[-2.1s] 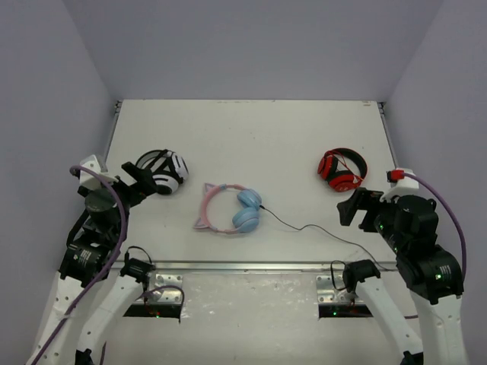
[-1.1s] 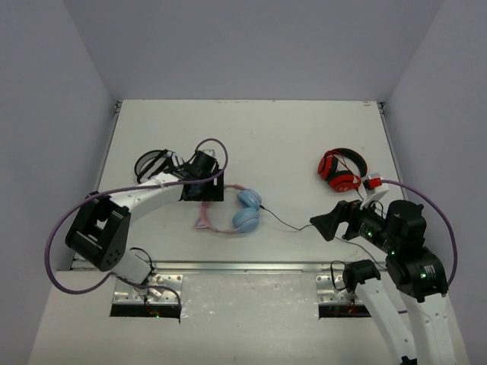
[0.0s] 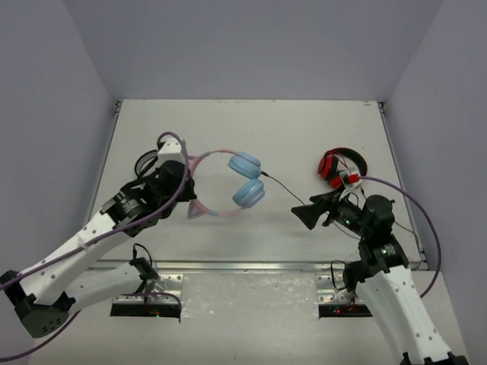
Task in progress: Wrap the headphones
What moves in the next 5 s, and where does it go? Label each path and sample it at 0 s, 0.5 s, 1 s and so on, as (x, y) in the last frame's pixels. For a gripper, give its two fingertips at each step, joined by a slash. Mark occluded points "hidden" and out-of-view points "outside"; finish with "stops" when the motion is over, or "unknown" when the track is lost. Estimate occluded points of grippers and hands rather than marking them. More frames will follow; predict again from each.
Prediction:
pink and blue cat-ear headphones: (226, 183) (201, 176) (206, 170) (202, 162) (222, 205) (250, 232) (255, 237) (251, 234) (244, 230) (249, 223) (247, 209)
thin black headphone cable: (346, 230) (305, 245) (303, 241) (303, 231) (316, 222) (315, 233) (314, 235) (314, 237) (314, 237) (296, 218) (289, 211)
robot's left gripper: (190, 183)/(191, 183) (161, 175)/(163, 175) (165, 167)/(166, 167) (157, 159)/(159, 159) (194, 191)/(195, 191) (234, 214)/(235, 215) (237, 213)/(237, 214) (234, 209)/(234, 210) (225, 204)/(226, 205) (226, 195)/(227, 196) (218, 179)/(220, 180)
robot's right gripper: (293, 208)/(309, 198) (278, 207)/(285, 198) (271, 210)/(278, 199) (279, 208)/(279, 208) (293, 177)/(293, 177) (275, 193)/(275, 193) (276, 193)/(276, 193) (268, 196)/(268, 196) (263, 197)/(263, 197) (253, 200)/(259, 196) (242, 206)/(249, 194)

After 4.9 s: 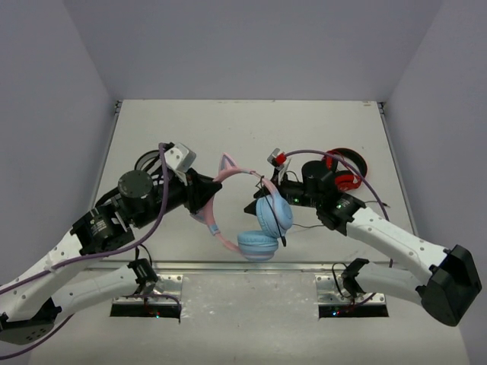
pink and blue cat-ear headphones: (248, 212) (245, 195) (223, 138) (219, 111) (210, 105) (203, 114) (213, 138) (231, 172) (241, 191) (246, 199) (242, 192)
thin black headphone cable: (290, 213) (285, 202) (258, 185) (235, 169) (224, 167) (224, 171) (228, 175) (242, 183) (259, 186) (262, 187) (258, 180)
robot's left gripper: (219, 183)/(220, 184) (211, 169)/(212, 170) (189, 131)/(190, 131) (178, 117)/(180, 116) (166, 111)/(168, 110) (158, 122)/(160, 121) (169, 133)/(171, 133) (201, 162)/(202, 163) (218, 172)/(219, 172) (222, 175)/(223, 176) (216, 171)/(217, 172)
robot's right gripper: (245, 209)/(253, 196) (238, 206)/(242, 199) (233, 209)/(233, 209) (225, 227)/(225, 227) (220, 233)/(220, 233) (232, 224)/(232, 224) (230, 217)/(230, 217) (244, 182)/(244, 182) (278, 152)/(278, 152) (286, 141)/(286, 141) (277, 148)/(277, 148)

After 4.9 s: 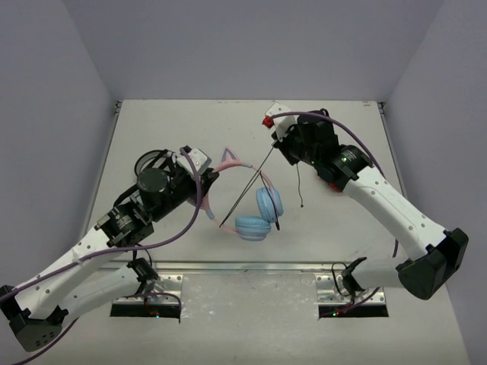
pink and blue cat-ear headphones: (243, 198) (239, 164) (234, 129) (233, 125) (232, 128) (232, 129) (231, 129) (225, 123) (220, 113) (226, 101) (217, 130)
thin black headphone cable: (262, 185) (247, 158) (238, 127) (235, 122) (235, 125) (235, 127) (235, 127) (233, 125) (230, 122) (234, 118) (222, 142)
robot's left gripper: (217, 172)/(218, 173) (202, 137)/(204, 138) (188, 108)/(189, 108) (186, 107)/(188, 107) (186, 111)/(187, 112) (186, 112)/(188, 112) (185, 112)/(187, 112) (172, 107)/(174, 107) (169, 105)/(171, 105) (181, 100)/(183, 100) (176, 125)/(177, 125)
robot's right gripper: (281, 144)/(281, 144) (260, 167)/(260, 166) (248, 175)/(249, 175) (246, 180)/(252, 174) (239, 175)/(250, 163) (239, 174)/(242, 172) (245, 179)/(246, 178) (251, 186)/(251, 186) (247, 192)/(247, 192) (229, 210)/(229, 210) (227, 214)/(227, 214)

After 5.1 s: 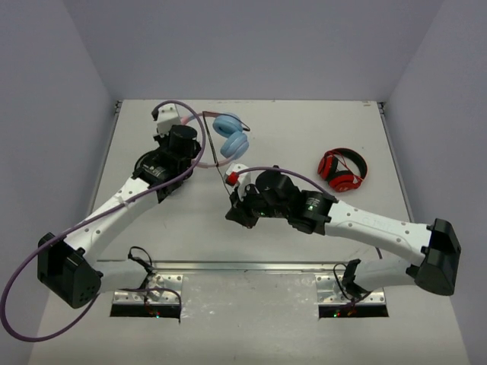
pink and blue cat-ear headphones: (213, 139) (211, 154) (234, 201) (253, 218) (255, 218) (260, 218) (256, 224) (254, 221) (252, 213) (253, 202) (252, 187)
thin black headphone cable: (218, 150) (215, 161) (237, 203) (255, 215) (258, 215) (264, 215) (262, 218) (260, 216) (258, 209) (258, 199) (258, 183)
robot's left gripper: (175, 138)/(176, 138) (172, 160)/(174, 159) (202, 191)/(204, 192) (225, 203)/(226, 203) (225, 200)/(226, 201) (233, 197)/(235, 198) (231, 203)/(233, 204) (227, 198)/(228, 198) (226, 185)/(227, 186) (231, 175)/(233, 176) (234, 157)/(235, 158)
robot's right gripper: (226, 216)/(226, 216) (228, 218)/(228, 218) (245, 207)/(245, 207) (260, 188)/(260, 188) (264, 191)/(264, 190) (267, 184)/(268, 182) (271, 180)/(271, 179) (275, 183)/(276, 182) (268, 184)/(270, 177) (273, 180)/(280, 169) (294, 185)/(316, 174)

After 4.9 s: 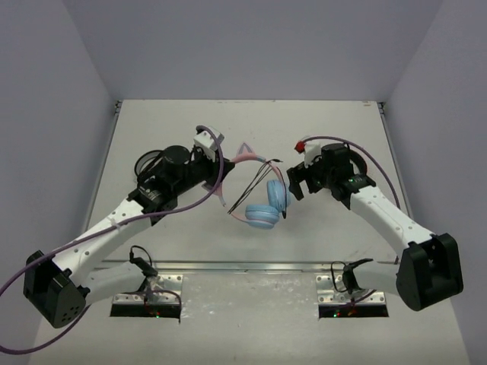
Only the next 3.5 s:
pink and blue cat-ear headphones: (253, 191) (253, 178) (255, 183) (250, 181) stops
thin black headphone cable: (258, 186) (259, 175) (260, 180) (254, 178) stops
robot's left gripper: (232, 163)/(233, 164) (246, 148)/(246, 149) (260, 157)/(260, 158) (254, 158)/(254, 158) (252, 156)/(253, 158) (248, 142)/(255, 156) (164, 97)/(193, 91) (94, 177)/(123, 160)
robot's right gripper: (289, 187)/(309, 173) (316, 176)/(343, 173) (309, 198)/(332, 187) (303, 212)/(322, 200) (300, 215)/(318, 204) (299, 215)/(317, 204) (323, 194)/(351, 193) (349, 197)/(381, 197)

